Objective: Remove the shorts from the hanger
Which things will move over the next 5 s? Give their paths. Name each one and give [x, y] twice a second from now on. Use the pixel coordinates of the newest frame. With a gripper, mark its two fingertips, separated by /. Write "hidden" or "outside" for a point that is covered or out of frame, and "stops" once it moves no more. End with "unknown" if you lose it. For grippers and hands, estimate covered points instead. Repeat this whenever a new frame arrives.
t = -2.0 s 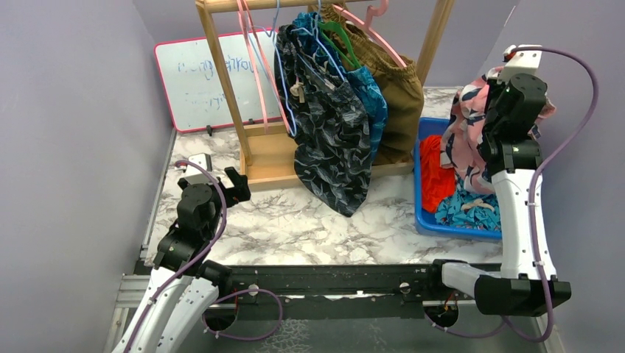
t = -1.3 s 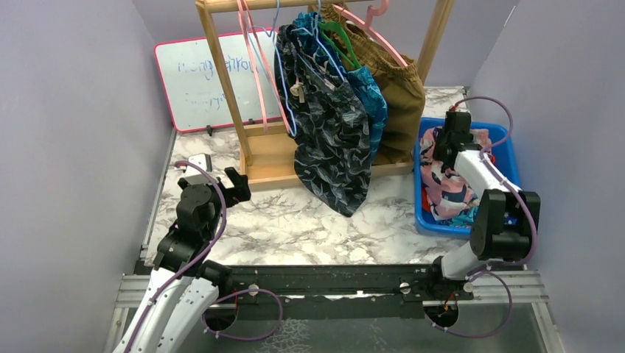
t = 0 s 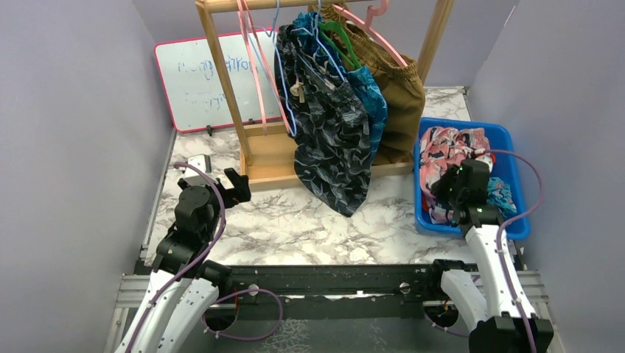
robot's right gripper: [435, 185]/[440, 189] [435, 176]/[449, 188] [396, 166]/[407, 165] [389, 183]/[392, 176] [362, 181]/[370, 173] [367, 120]/[379, 110] [361, 110]/[368, 105] [335, 110]/[344, 104] [330, 86]/[337, 82] [332, 86]/[334, 85] [325, 79]/[327, 79]

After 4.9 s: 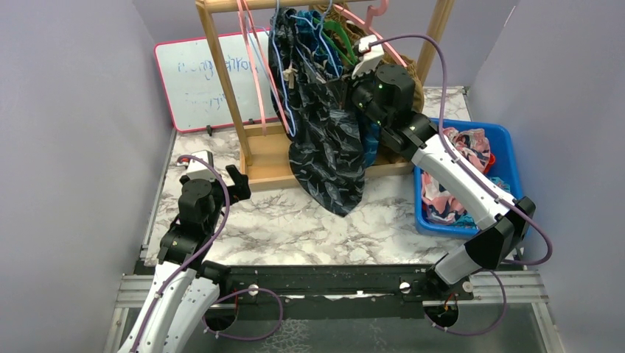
black patterned shorts: [318, 120] [312, 119] [320, 143] [314, 175] [307, 186] [299, 194] [297, 196] [295, 197] stops
light blue wire hanger: [314, 47] [312, 46] [325, 92] [318, 177] [307, 203] [290, 213] [285, 215] [282, 216] [281, 217] stops
robot's left gripper: [216, 181]/[245, 175] [216, 181]/[245, 176] [215, 181]/[245, 175] [216, 181]/[245, 175] [267, 178]/[288, 189] [281, 187]/[292, 194] [283, 183]/[289, 185] [287, 184]/[291, 186] [288, 185]/[288, 186] [285, 188]/[285, 188] [283, 188]/[283, 188]
robot's right gripper: [327, 82]/[329, 82] [323, 79]/[325, 78] [342, 128]/[343, 127] [345, 203]/[346, 202] [335, 224]/[336, 224] [320, 235]/[320, 235] [315, 237]/[316, 236] [314, 238]/[314, 237] [313, 232]/[317, 226] [320, 229]/[325, 223] [326, 226]/[327, 225]

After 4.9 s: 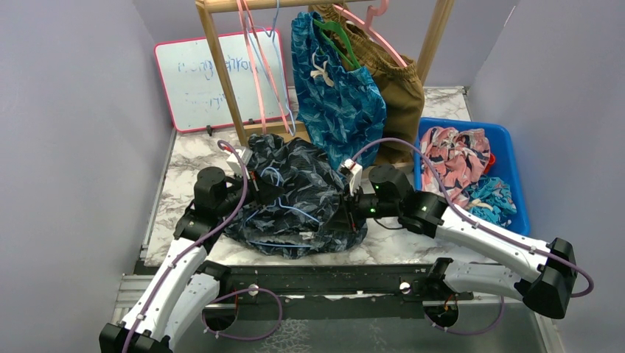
light blue wire hanger: [277, 217] [277, 217] [277, 217] [277, 216] [274, 214] [273, 211] [274, 210] [275, 213] [276, 214] [278, 209] [287, 203]
robot's left gripper: [283, 188]/[283, 188] [283, 187]/[283, 187] [283, 186]/[283, 186] [282, 186]/[282, 186] [272, 185]/[272, 186] [251, 179]/[252, 179] [253, 180]/[253, 180] [256, 183]/[257, 183] [260, 184]/[260, 184] [267, 185]/[267, 185] [258, 183]/[277, 186]
robot's right gripper: [326, 226]/[327, 225] [323, 228]/[326, 225] [322, 226]/[328, 221] [323, 222]/[327, 219] [335, 209]/[336, 208] [357, 204]/[358, 204] [343, 214]/[344, 213] [343, 207]/[360, 201] [332, 214]/[348, 204] [325, 226]/[327, 223] [336, 214]/[336, 214]

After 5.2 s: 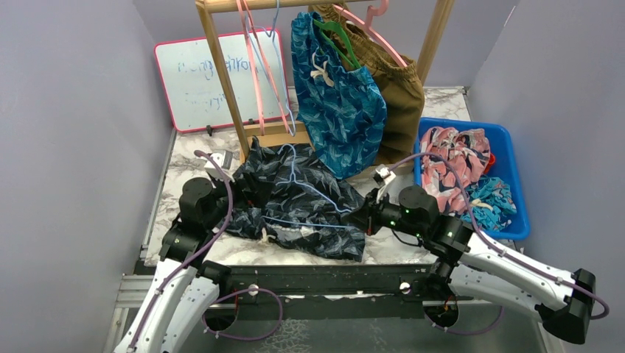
light blue wire hanger: [296, 200] [316, 177] [329, 137] [325, 83] [311, 59] [298, 68] [297, 67] [296, 66] [293, 68] [290, 68] [287, 68]
robot's left gripper: [250, 180]/[274, 182] [230, 178]/[258, 176] [222, 179]/[250, 175] [222, 181]/[251, 176] [222, 182]/[251, 177] [222, 182]/[251, 177] [222, 182]/[252, 178] [213, 181]/[244, 176] stops
robot's right gripper: [345, 215]/[345, 215] [368, 209]/[368, 209] [371, 177]/[371, 177] [363, 124]/[363, 124] [332, 97]/[332, 97] [329, 113]/[341, 107] [340, 176]/[354, 166] [304, 239]/[318, 218] [284, 243]/[296, 217] [281, 238]/[287, 227] [296, 241]/[296, 241]

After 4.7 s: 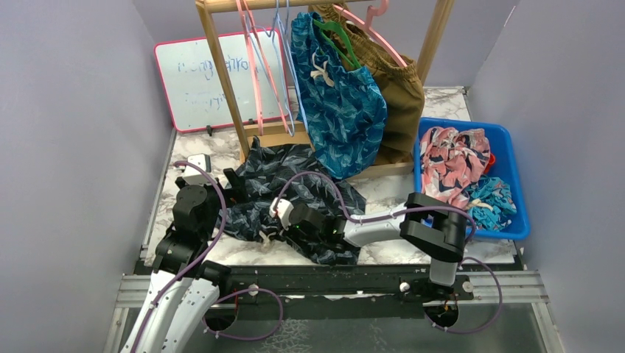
black patterned shorts: [293, 204] [304, 204] [323, 212] [319, 213] [315, 215] [315, 216] [330, 221] [346, 220] [370, 211] [403, 201] [430, 190]
robot's right gripper: [285, 237]/[286, 235] [308, 228]/[308, 227] [342, 202]/[342, 201] [336, 193]/[336, 193] [299, 208]/[305, 204] [302, 224]/[327, 211] [308, 217]/[314, 215] [339, 213]/[341, 213] [382, 193]/[384, 193] [420, 172]/[422, 172] [444, 160]/[445, 161]

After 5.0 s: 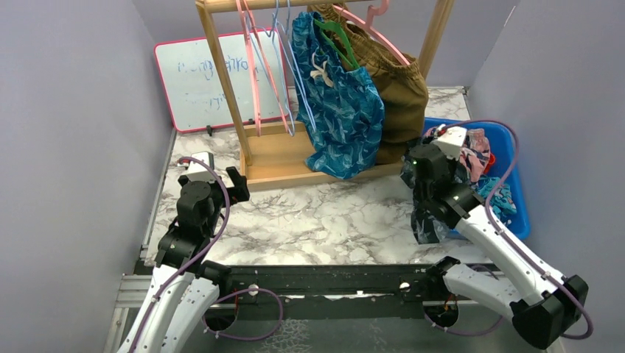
black patterned shorts: [430, 190] [443, 188] [455, 187] [465, 185] [464, 185] stops
robot's right gripper: [444, 160]/[446, 161] [493, 126]/[495, 127] [475, 173]/[476, 173] [460, 166]/[477, 176] [469, 143]/[481, 150] [447, 170]/[457, 178] [467, 134]/[485, 146] [452, 174]/[469, 186] [473, 144]/[494, 157] [468, 159]/[488, 172] [479, 140]/[505, 157]

